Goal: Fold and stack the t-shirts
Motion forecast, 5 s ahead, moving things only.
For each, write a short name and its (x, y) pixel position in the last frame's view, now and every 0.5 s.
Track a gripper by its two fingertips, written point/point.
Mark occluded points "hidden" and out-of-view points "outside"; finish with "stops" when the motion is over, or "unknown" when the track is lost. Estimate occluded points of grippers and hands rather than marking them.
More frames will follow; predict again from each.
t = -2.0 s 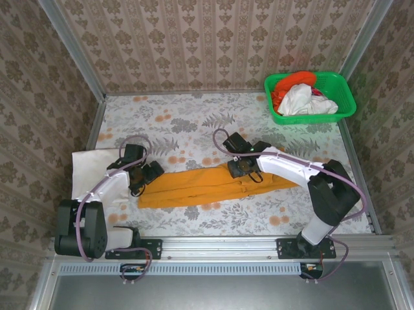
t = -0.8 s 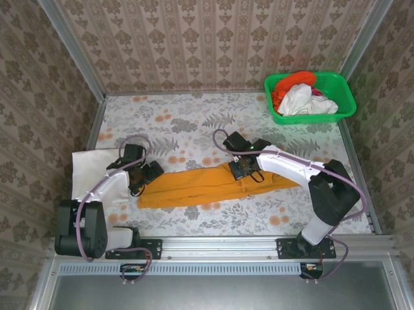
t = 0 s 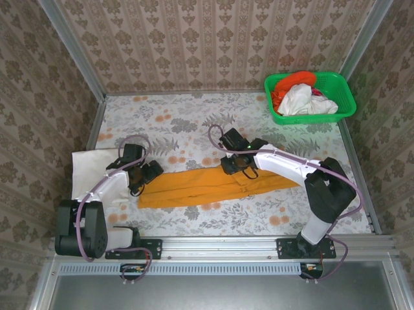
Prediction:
orange t-shirt: (219, 183) (219, 183) (208, 176) (202, 162) (201, 160) (202, 159) (210, 155) (212, 153) stops
robot's left gripper: (142, 185)/(158, 172) (145, 176)/(164, 165) (161, 178)/(178, 169) (168, 186)/(185, 177) (165, 182)/(183, 175) (172, 198)/(184, 195) (199, 198)/(211, 197) (208, 191)/(223, 193) (177, 159)/(195, 160) (153, 153)/(174, 157) (152, 154)/(172, 160)
robot's right gripper: (227, 167)/(232, 165) (248, 165)/(260, 166) (240, 154)/(252, 156) (217, 118)/(228, 121) (218, 115)/(231, 118) (218, 126)/(225, 128) (211, 118)/(218, 120) (206, 114)/(216, 117) (221, 127)/(235, 125) (212, 195)/(217, 177) (212, 218)/(212, 201)

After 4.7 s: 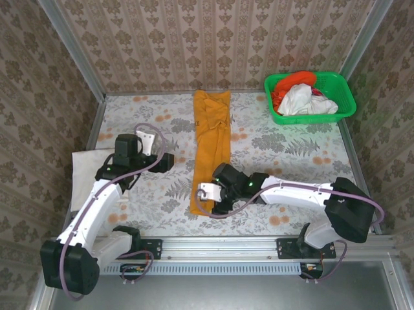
orange t-shirt: (212, 153) (212, 152) (213, 151) (214, 141) (214, 134) (214, 132) (214, 131) (214, 130) (215, 132) (216, 133) (220, 144)
robot's left gripper: (150, 152)/(171, 157) (151, 153)/(172, 160) (152, 155)/(172, 163) (162, 160)/(177, 176) (164, 162)/(178, 179) (164, 162)/(178, 179) (164, 162)/(178, 179) (163, 162)/(178, 179) (163, 162)/(178, 180) (162, 162)/(177, 179) (161, 160)/(178, 157)
robot's right gripper: (210, 211)/(211, 192) (213, 215)/(212, 200) (214, 208)/(214, 207) (220, 180)/(220, 180) (217, 146)/(217, 145) (217, 141)/(217, 140) (218, 143)/(219, 132) (220, 147)/(221, 131) (216, 170)/(214, 157) (217, 164)/(217, 163) (224, 180)/(224, 179)

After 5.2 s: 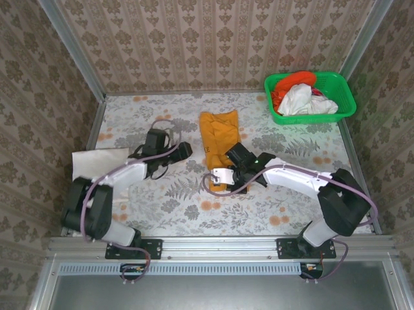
orange t-shirt: (223, 150) (226, 155) (229, 158) (229, 153) (230, 149) (229, 146) (227, 144) stops
robot's left gripper: (176, 155)/(189, 150) (202, 151)/(207, 148) (208, 153)/(209, 153) (209, 156)/(209, 156) (209, 157)/(210, 157) (210, 157)/(210, 157) (209, 157)/(209, 157) (207, 157)/(208, 156) (194, 152)/(206, 148) (208, 153)/(214, 150) (203, 149)/(216, 144)
robot's right gripper: (227, 186)/(227, 185) (230, 189)/(230, 188) (233, 192)/(233, 192) (229, 167)/(229, 167) (231, 136)/(231, 136) (225, 129)/(225, 129) (219, 132)/(220, 127) (218, 125)/(227, 110) (222, 129)/(238, 117) (235, 116)/(248, 112) (238, 121)/(254, 120)

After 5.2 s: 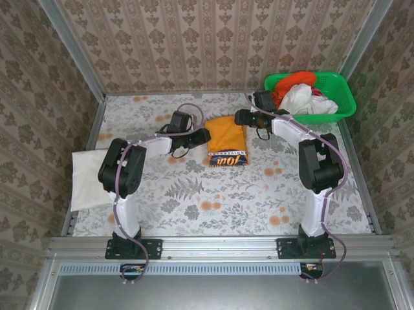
orange t-shirt: (227, 141) (227, 142) (228, 143) (228, 143) (228, 143) (228, 143) (228, 143) (224, 147) (204, 153) (165, 159) (136, 164)
robot's left gripper: (201, 141)/(209, 138) (209, 130)/(209, 130) (211, 127)/(211, 127) (210, 135)/(213, 134) (198, 132)/(213, 126) (211, 142)/(226, 137) (218, 143)/(227, 140) (224, 143)/(225, 143) (195, 149)/(196, 149) (164, 154)/(165, 154) (133, 155)/(134, 155)
robot's right gripper: (238, 118)/(252, 120) (241, 128)/(241, 128) (245, 127)/(245, 127) (245, 134)/(246, 135) (240, 131)/(254, 136) (237, 139)/(246, 143) (237, 139)/(245, 142) (234, 138)/(245, 142) (217, 144)/(233, 142) (189, 166)/(200, 151) (180, 160)/(190, 143)

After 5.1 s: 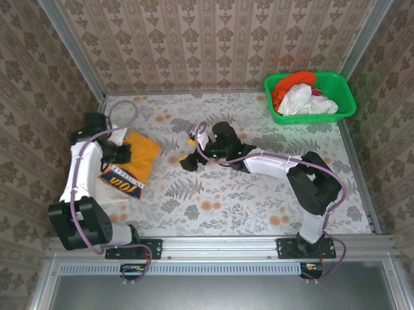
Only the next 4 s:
orange t-shirt: (131, 165) (109, 172) (104, 175) (100, 178) (99, 178) (97, 178) stops
robot's left gripper: (127, 158)/(128, 158) (104, 167)/(105, 167) (95, 172)/(100, 171) (74, 172)/(100, 164) (86, 172)/(106, 157) (89, 163)/(107, 148) (133, 139)/(156, 139) (131, 147)/(154, 150) (127, 147)/(149, 148)
robot's right gripper: (179, 160)/(188, 143) (175, 158)/(184, 142) (175, 159)/(184, 143) (175, 158)/(184, 142) (176, 159)/(185, 143) (193, 152)/(205, 138) (245, 133)/(267, 127) (283, 135)/(307, 137) (279, 145)/(301, 146)

